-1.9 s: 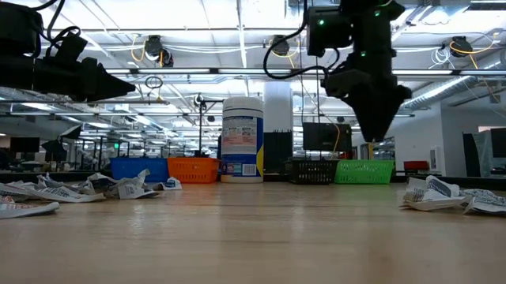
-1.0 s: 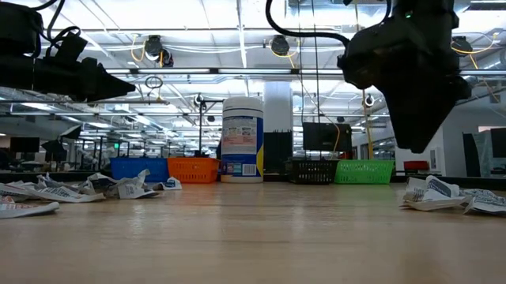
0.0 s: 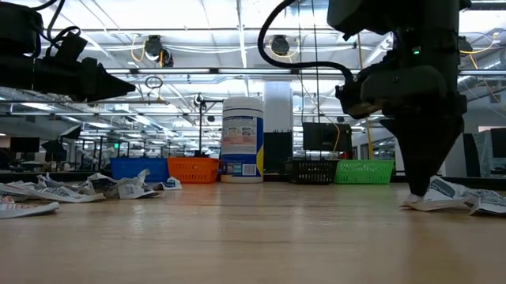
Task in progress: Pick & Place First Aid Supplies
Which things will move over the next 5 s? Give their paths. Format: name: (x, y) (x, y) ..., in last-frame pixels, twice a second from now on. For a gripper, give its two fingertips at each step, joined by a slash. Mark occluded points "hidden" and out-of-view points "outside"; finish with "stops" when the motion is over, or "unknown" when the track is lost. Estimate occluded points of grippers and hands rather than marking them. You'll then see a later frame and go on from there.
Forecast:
small crumpled white packet: (436, 195) (406, 147) (355, 140) (332, 146) (317, 150) hidden hidden hidden hidden hidden hidden
robot's right gripper: (418, 190)/(419, 190) (392, 138)/(392, 138) (345, 139)/(345, 139) (319, 141)/(319, 141) (307, 147)/(306, 147) (311, 149)/(310, 146) (346, 142)/(353, 141) (366, 134)/(376, 133) (437, 117)/(442, 118) outside outside

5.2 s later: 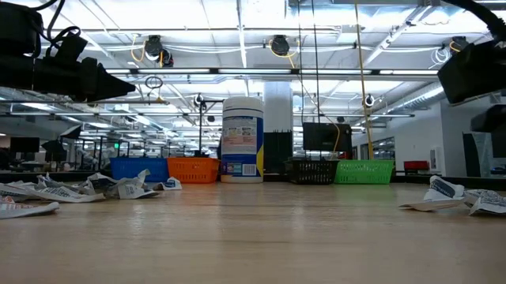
crumpled pinkish packet: hidden (496, 133) (419, 114) (353, 127) (335, 141) hidden hidden hidden hidden hidden hidden
robot's right gripper: outside outside (426, 113)/(425, 114) (351, 134)/(351, 134) (343, 143)/(343, 143) (312, 150)/(312, 150) (307, 154)/(307, 153) (318, 146)/(329, 147) (319, 138)/(333, 136) (344, 132)/(360, 129) (402, 130)/(420, 128)

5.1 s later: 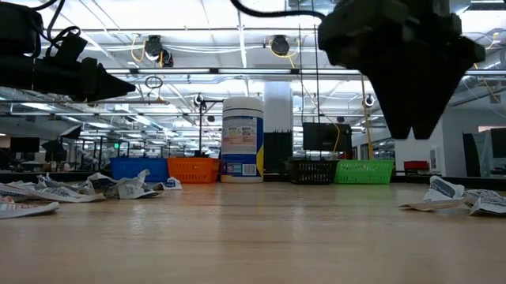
white packet with blue print: (440, 195) (445, 197) (428, 178) (384, 136) (349, 132) (322, 142) hidden hidden hidden hidden hidden
robot's right gripper: (404, 139)/(422, 137) (422, 201)/(438, 197) (401, 170)/(401, 170) (370, 128)/(370, 128) (343, 140)/(344, 140) (313, 145)/(313, 145) (299, 152)/(300, 152) (309, 139)/(315, 142) (345, 131)/(333, 134) (436, 132)/(397, 134) (501, 144)/(438, 139)

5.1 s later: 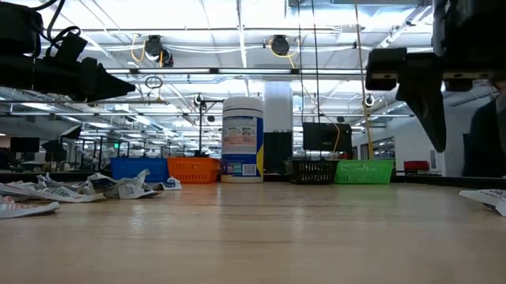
white packet with dark print: (489, 200) (495, 198) (489, 185) (361, 115) (338, 133) (323, 145) hidden hidden hidden hidden hidden
robot's right gripper: outside/(444, 148) outside/(477, 201) (498, 192)/(493, 192) (352, 119)/(352, 120) (336, 136)/(336, 136) (315, 147)/(316, 147) (301, 159)/(306, 159) (290, 121)/(305, 125) (331, 100)/(344, 97) (363, 95)/(376, 96) (373, 106)/(385, 109)

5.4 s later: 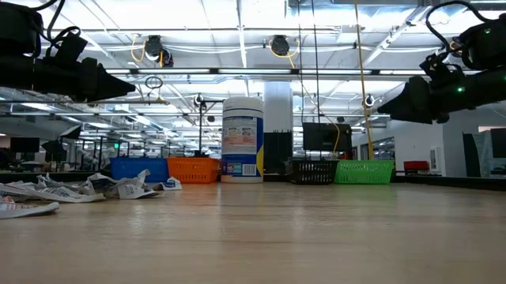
small white and blue packet: (167, 185) (167, 185) (167, 185) (167, 185) (167, 185) (167, 185) (167, 185) (167, 185) (158, 183) (144, 152) (138, 142)
robot's left gripper: (129, 94)/(137, 89) (129, 94)/(137, 90) (129, 94)/(137, 90) (124, 107)/(133, 99) (145, 113)/(163, 102) (145, 119)/(174, 115) (142, 150)/(179, 152) (148, 179)/(183, 183) (161, 182)/(165, 182) (156, 150)/(157, 150) (144, 140)/(144, 140)
robot's right gripper: (379, 112)/(391, 117) (379, 103)/(391, 110) stops

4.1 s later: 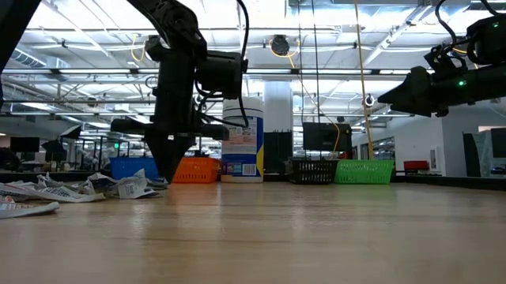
small white and blue packet: (156, 183) (141, 144) (137, 142) (136, 146) (135, 149) hidden hidden hidden hidden hidden hidden
robot's left gripper: (162, 182)/(163, 182) (149, 142)/(149, 142) (143, 142)/(143, 142) (130, 148)/(130, 148) (148, 155)/(148, 155) (148, 167)/(154, 168) (145, 152)/(158, 153) (150, 139)/(152, 137) (150, 130)/(150, 127) (138, 146)/(137, 144) (135, 177)/(134, 178)

